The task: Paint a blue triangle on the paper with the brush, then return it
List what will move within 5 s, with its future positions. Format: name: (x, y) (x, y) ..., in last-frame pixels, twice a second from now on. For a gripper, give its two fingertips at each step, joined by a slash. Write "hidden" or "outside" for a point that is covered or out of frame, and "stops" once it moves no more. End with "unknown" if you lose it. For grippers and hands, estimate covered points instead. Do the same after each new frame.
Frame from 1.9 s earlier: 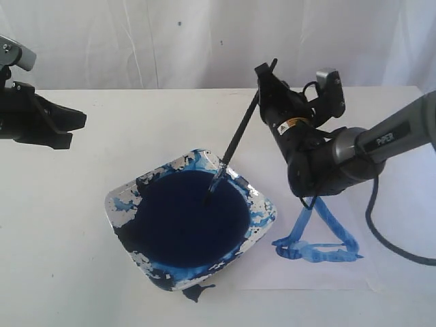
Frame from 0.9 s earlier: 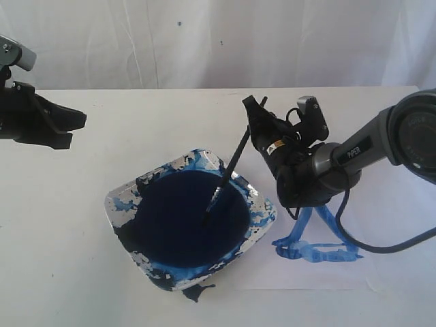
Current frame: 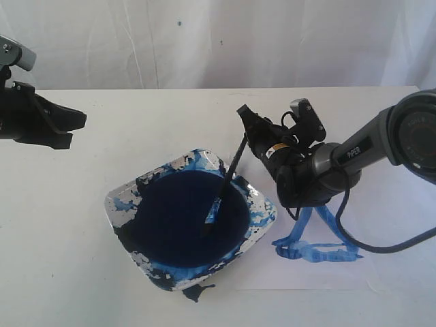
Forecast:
robot's left gripper: (84, 120)/(86, 121) (84, 120)/(86, 121) (84, 120)/(86, 121) (84, 120)/(85, 121) (80, 133)/(82, 135) (53, 82)/(56, 83) (48, 85)/(50, 87) outside outside outside outside
robot's right gripper: (251, 120)/(258, 129) (245, 114)/(262, 131) (287, 95)/(313, 107) (381, 105)/(409, 108) outside outside stops

